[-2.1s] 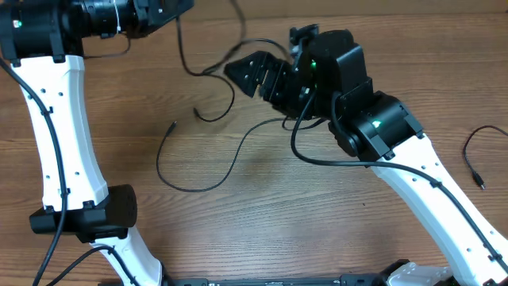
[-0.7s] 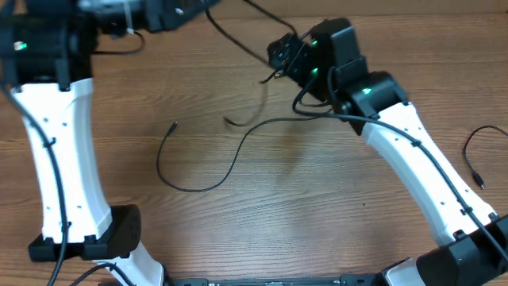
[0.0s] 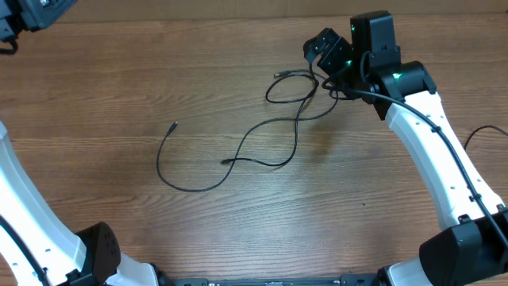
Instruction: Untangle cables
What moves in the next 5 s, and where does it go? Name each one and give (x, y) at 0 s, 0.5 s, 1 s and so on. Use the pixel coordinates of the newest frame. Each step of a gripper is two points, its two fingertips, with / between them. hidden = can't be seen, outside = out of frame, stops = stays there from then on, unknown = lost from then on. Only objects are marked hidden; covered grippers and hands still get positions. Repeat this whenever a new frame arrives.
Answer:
thicker black cable: (291, 111) (291, 111) (291, 111) (291, 111) (291, 110) (290, 104) (287, 94) (248, 146) (243, 172) (246, 181) (246, 181)
robot's left gripper: outside (166, 22)/(166, 22) (187, 55)/(187, 55) (180, 65)/(181, 65) (180, 65)/(180, 65) (180, 65)/(180, 65) (180, 61)/(181, 61) (195, 68)/(208, 67) (202, 73)/(216, 72) stops
robot's right gripper: (308, 49)/(337, 74) (299, 63)/(328, 88) (285, 83)/(309, 113) (273, 95)/(287, 123) (290, 105)/(290, 106) (292, 95)/(292, 95) (294, 56)/(294, 56) (286, 74)/(286, 74) (279, 114)/(305, 101) (255, 159)/(279, 151) (245, 180)/(269, 173)

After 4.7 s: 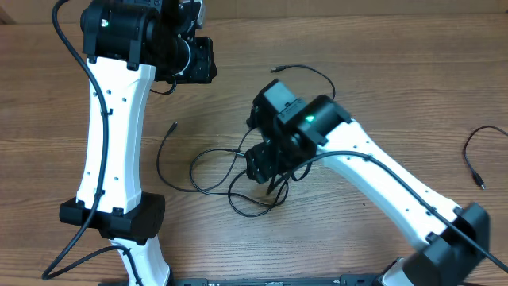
thicker black cable: (246, 181) (246, 181) (246, 181) (246, 181) (249, 169) (255, 146) (260, 124) (264, 118) (265, 115) (268, 104) (268, 99)
robot's left gripper: (201, 73)/(216, 72) (200, 73)/(218, 72) (198, 74)/(220, 72) (197, 74)/(221, 72) (197, 74)/(221, 72) (196, 74)/(222, 72) (196, 73)/(223, 70) (219, 77)/(234, 73) (232, 85)/(242, 80) (248, 99)/(256, 95) (247, 85)/(254, 81)
robot's right gripper: (253, 177)/(277, 166) (255, 203)/(274, 187) (254, 206)/(261, 183) (249, 210)/(252, 186) (249, 203)/(249, 203) (236, 140)/(236, 140) (270, 95)/(270, 95) (277, 94)/(277, 94) (277, 91)/(277, 91) (274, 77)/(274, 76) (259, 89)/(259, 89)

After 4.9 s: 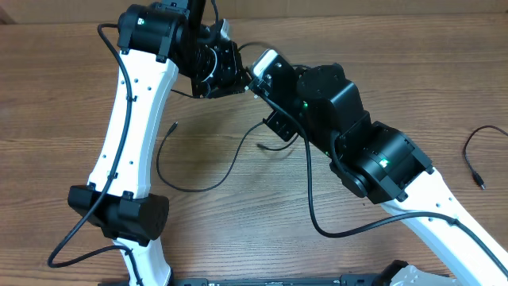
thicker black cable: (270, 95) (257, 126) (254, 138) (265, 122) (270, 117) (273, 116) (269, 109) (262, 101) (265, 107) (272, 110) (291, 106)
robot's left gripper: (247, 87)/(253, 84) (247, 80)/(254, 76) (241, 81)/(256, 74) (239, 85)/(255, 78) (247, 91)/(258, 85) (267, 88)/(274, 82) (263, 88)/(268, 83) (256, 81)/(256, 80) (241, 80)/(243, 79) (238, 91)/(242, 89) (262, 77)/(267, 75)
robot's right gripper: (262, 86)/(262, 86) (239, 99)/(239, 99) (237, 101)/(237, 101) (263, 76)/(263, 76) (273, 59)/(273, 59) (274, 59)/(274, 59) (269, 61)/(269, 61) (266, 62)/(266, 62) (271, 52)/(271, 52) (286, 45)/(286, 45) (316, 41)/(316, 41)

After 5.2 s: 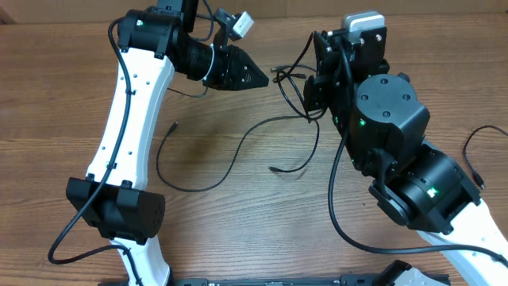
thicker black cable: (298, 105) (287, 99) (282, 96) (298, 106) (324, 116) (349, 127) (415, 172) (435, 178) (441, 175) stops
robot's left gripper: (265, 81)/(269, 81) (275, 82)/(277, 83) (273, 82)/(276, 84) (270, 85)/(274, 86) (259, 94)/(265, 95) (250, 102)/(259, 103) (249, 117)/(257, 117) (247, 123)/(256, 123) stops
robot's right gripper: (319, 39)/(319, 39) (298, 28)/(298, 28) (275, 29)/(275, 29) (305, 18)/(305, 18) (338, 13)/(338, 13) (378, 10)/(378, 10) outside outside outside (493, 147)/(497, 191) (446, 185)/(446, 217)

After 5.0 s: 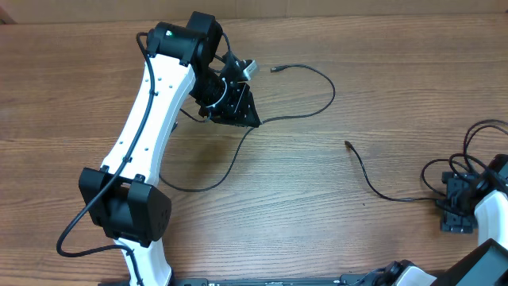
thicker black cable: (441, 175) (469, 155) (497, 140) (502, 176) (494, 170) stops
robot's left gripper: (250, 124)/(259, 123) (250, 125)/(258, 125) (250, 129)/(257, 128) (255, 128)/(263, 128) (256, 129)/(263, 128) (258, 123)/(264, 122) (198, 105)/(203, 102) (184, 105)/(190, 100) stops
robot's right gripper: (446, 185)/(446, 217) (462, 158)/(462, 158) outside outside outside (361, 90)/(393, 96) (313, 111)/(348, 111) (296, 106)/(326, 125) (273, 98)/(287, 130) (263, 100)/(269, 134) (249, 91)/(258, 116)

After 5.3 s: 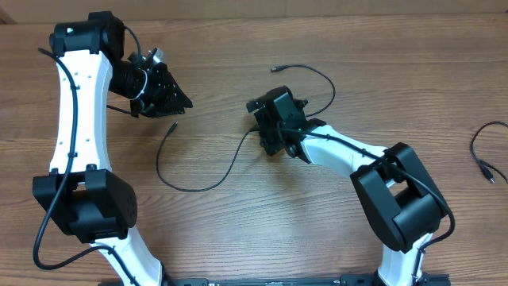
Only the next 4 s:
thin black cable: (246, 133) (246, 133) (242, 126) (237, 111) (237, 99) (300, 86) (315, 89) (324, 91) (324, 91)
robot's left gripper: (186, 109)/(192, 104) (186, 109)/(192, 104) (186, 108)/(193, 103) (187, 108)/(193, 103) (188, 110)/(195, 104) (193, 109)/(199, 104) (206, 110)/(213, 105) (216, 113)/(224, 108) (216, 113)/(224, 108)
robot's right gripper: (252, 107)/(267, 137) (265, 97)/(279, 127) (262, 96)/(262, 98) (248, 64)/(248, 65) (248, 42)/(248, 42) outside outside (458, 6)/(487, 37) (385, 65)/(409, 95)

